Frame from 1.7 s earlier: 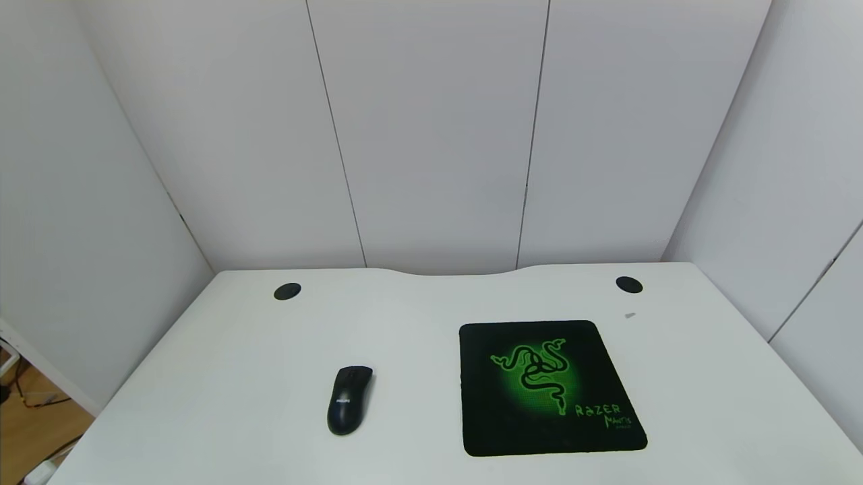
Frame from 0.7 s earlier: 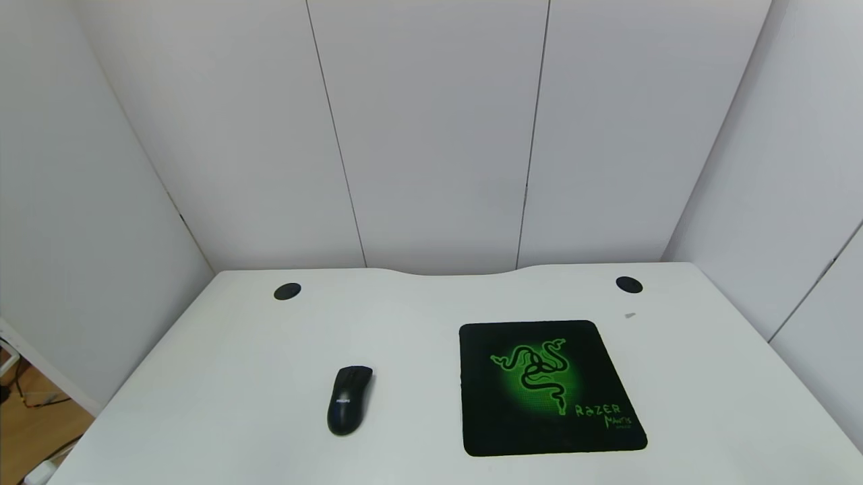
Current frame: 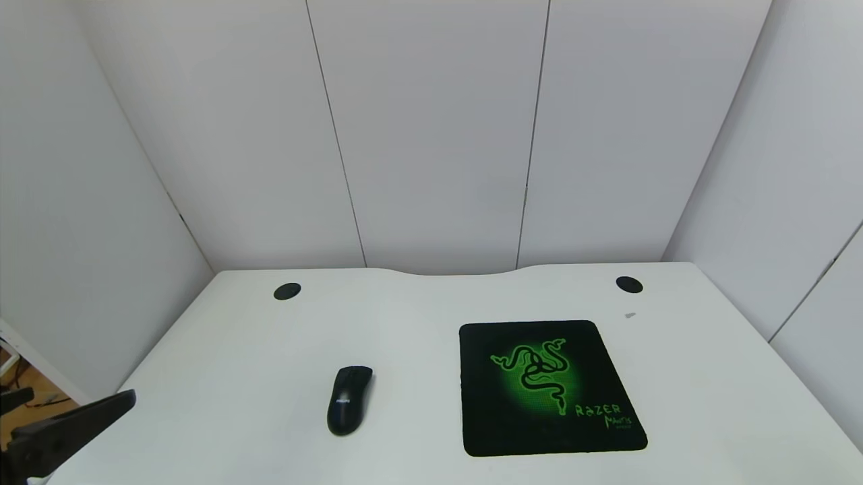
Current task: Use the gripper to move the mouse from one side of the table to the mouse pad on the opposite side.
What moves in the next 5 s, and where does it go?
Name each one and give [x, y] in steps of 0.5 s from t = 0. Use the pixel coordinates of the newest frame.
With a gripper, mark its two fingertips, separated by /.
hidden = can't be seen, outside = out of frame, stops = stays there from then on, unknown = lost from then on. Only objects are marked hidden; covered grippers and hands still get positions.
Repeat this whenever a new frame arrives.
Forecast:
robot's left gripper: [18, 390]/[123, 386] [98, 382]/[191, 369] [170, 373]/[255, 363] [236, 363]/[312, 358] [270, 367]/[338, 364] [290, 382]/[354, 380] [302, 388]/[363, 384] [306, 393]/[366, 389] [312, 396]/[363, 393] [324, 397]/[355, 395] [324, 393]/[355, 391]

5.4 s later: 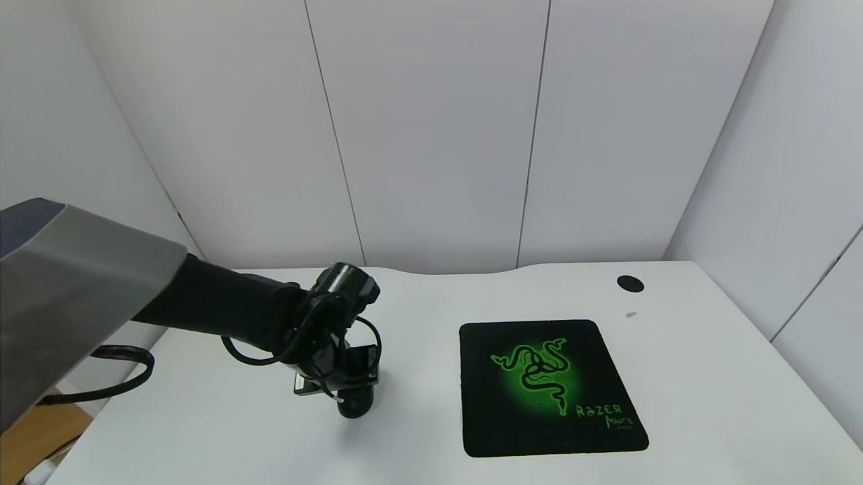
black computer mouse: [359, 383] [388, 377] [423, 371] [472, 369] [503, 373] [518, 380] [520, 390] [520, 397] stops
robot's left gripper: [335, 380]/[366, 376] [366, 375]/[398, 369] [399, 362]/[433, 355] [456, 364]/[489, 356] [484, 368]/[516, 360] [500, 373]/[531, 365] [502, 384]/[532, 378] [503, 388]/[532, 382] [496, 391]/[537, 383] [489, 387]/[541, 377] [462, 374]/[521, 368]

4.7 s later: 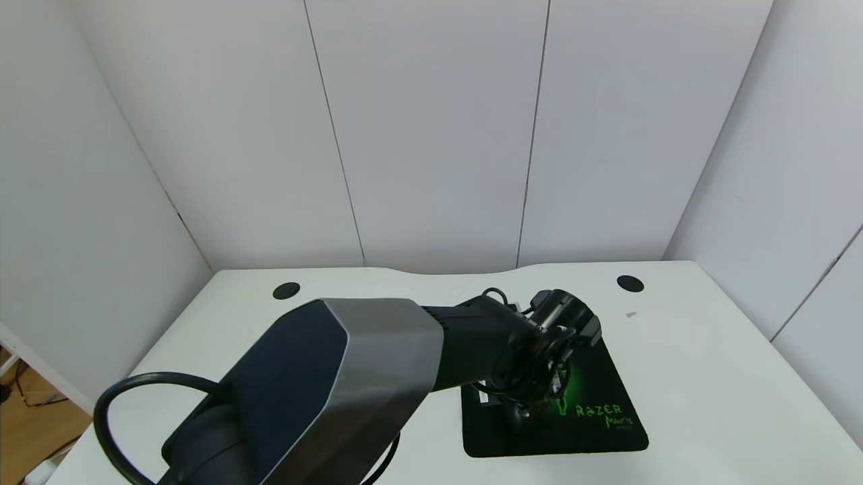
robot's left gripper: [487, 383]/[541, 374] [447, 365]/[506, 358] [390, 343]/[451, 336] [313, 339]/[378, 332] [250, 330]/[317, 320] [183, 335]/[257, 321] [99, 323]/[190, 306] outside/[75, 321] outside outside outside

